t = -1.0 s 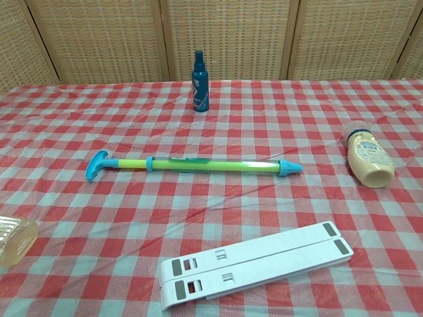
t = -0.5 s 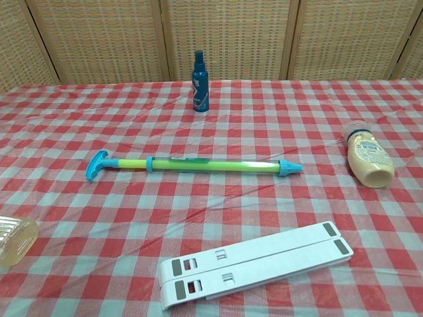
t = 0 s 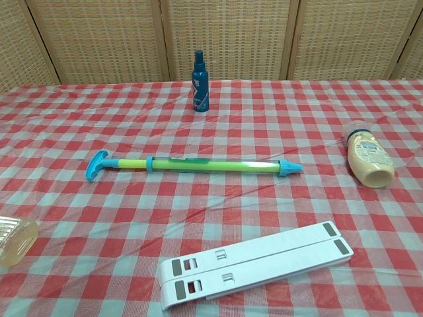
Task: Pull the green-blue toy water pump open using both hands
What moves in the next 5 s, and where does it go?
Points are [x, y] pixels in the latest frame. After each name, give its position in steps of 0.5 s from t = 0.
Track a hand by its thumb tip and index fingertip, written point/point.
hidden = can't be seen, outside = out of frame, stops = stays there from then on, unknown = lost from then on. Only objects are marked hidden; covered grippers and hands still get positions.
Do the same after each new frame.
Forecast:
green-blue toy water pump: [194, 166] [194, 166] [194, 166] [194, 166] [194, 166] [194, 164] [194, 161] [192, 130] [153, 98] [143, 102] [151, 109]
left robot hand: outside outside [56, 139]/[72, 115] [94, 154]/[105, 137] [112, 164]/[120, 150] [120, 168]/[126, 158] [125, 168]/[130, 158] [115, 141]/[120, 130] [70, 114]/[77, 100] [62, 115]/[68, 102] [69, 120]/[75, 107]
right robot hand: outside outside outside outside outside outside outside outside outside [403, 114]/[370, 50] [341, 132]/[320, 89]

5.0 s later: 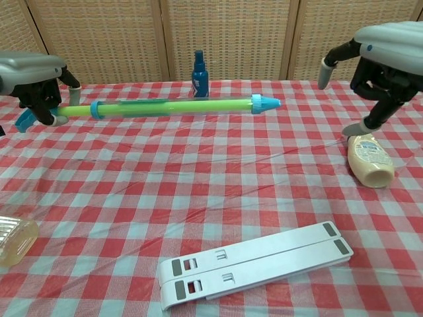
green-blue toy water pump: [149, 108] [171, 115] [182, 118] [186, 119] [188, 118] [191, 119] [198, 117] [200, 110] [199, 112] [199, 125] [197, 137]
left robot hand: [67, 120]/[73, 107] [86, 125]/[91, 113] [96, 129]/[102, 116] [99, 129]/[105, 116] [99, 127]/[105, 114] [96, 129]/[100, 116] [75, 132]/[78, 118] [55, 126]/[58, 113] [47, 127]/[50, 114] [43, 130]/[51, 121] [42, 134]/[62, 108]
right robot hand: [343, 132]/[321, 89] [311, 128]/[298, 95] [296, 128]/[287, 106] [291, 127]/[280, 103] [290, 130]/[282, 108] [302, 129]/[295, 110] [336, 123]/[330, 104] [362, 114]/[358, 95] [370, 115]/[365, 97] [370, 127]/[360, 103] [376, 142]/[354, 89]

